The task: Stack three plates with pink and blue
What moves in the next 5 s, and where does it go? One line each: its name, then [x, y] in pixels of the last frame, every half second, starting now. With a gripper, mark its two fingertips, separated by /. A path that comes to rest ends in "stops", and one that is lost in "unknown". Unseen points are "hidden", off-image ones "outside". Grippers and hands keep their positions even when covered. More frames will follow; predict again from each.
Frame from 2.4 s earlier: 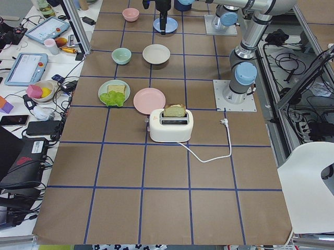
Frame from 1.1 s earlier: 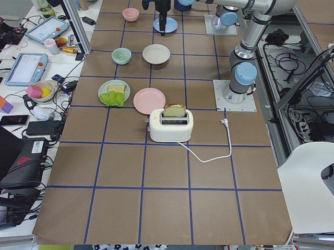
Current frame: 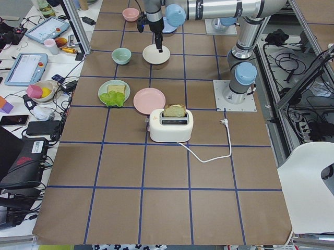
pink plate: [149, 101] [149, 101] [149, 101] [149, 100] [150, 95] [148, 79] [148, 63] [152, 53] [154, 52] stops
blue plate: [165, 24] [165, 24] [165, 24] [165, 24] [165, 24] hidden hidden [161, 21] [158, 17] [156, 17] [154, 21]
robot's left gripper: [161, 52]/[162, 42] [155, 78]/[156, 68] [153, 90]/[154, 81] [155, 91]/[156, 86] [154, 85]/[154, 84] [150, 69]/[150, 68] [151, 50]/[151, 49] [156, 42]/[156, 41] [158, 41]/[158, 41] [154, 41]/[156, 36] [151, 38]/[152, 29]
robot's right gripper: outside outside [160, 6]/[162, 0] [163, 18]/[164, 13] [167, 21]/[168, 18] [167, 21]/[168, 19] [166, 19]/[166, 18] [163, 14]/[163, 13] [161, 9]/[161, 9] [159, 8]/[159, 7] [157, 12]/[157, 12]

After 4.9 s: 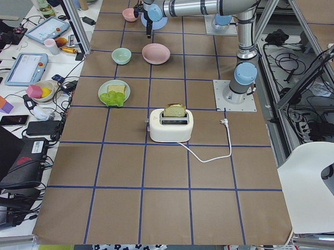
blue plate: [154, 19] [153, 27] [153, 34] [154, 39] [154, 45] [155, 50] stops
robot's left gripper: [150, 38]/[151, 30] [160, 34]/[161, 25] [164, 31]/[164, 21] stops
robot's right gripper: [157, 10]/[157, 10] [157, 19]/[158, 19] [159, 29]/[159, 29] [158, 36]/[159, 36] [159, 40]/[159, 39] [159, 40]/[159, 40] [151, 29]/[153, 26] [149, 10]/[152, 4] outside outside outside

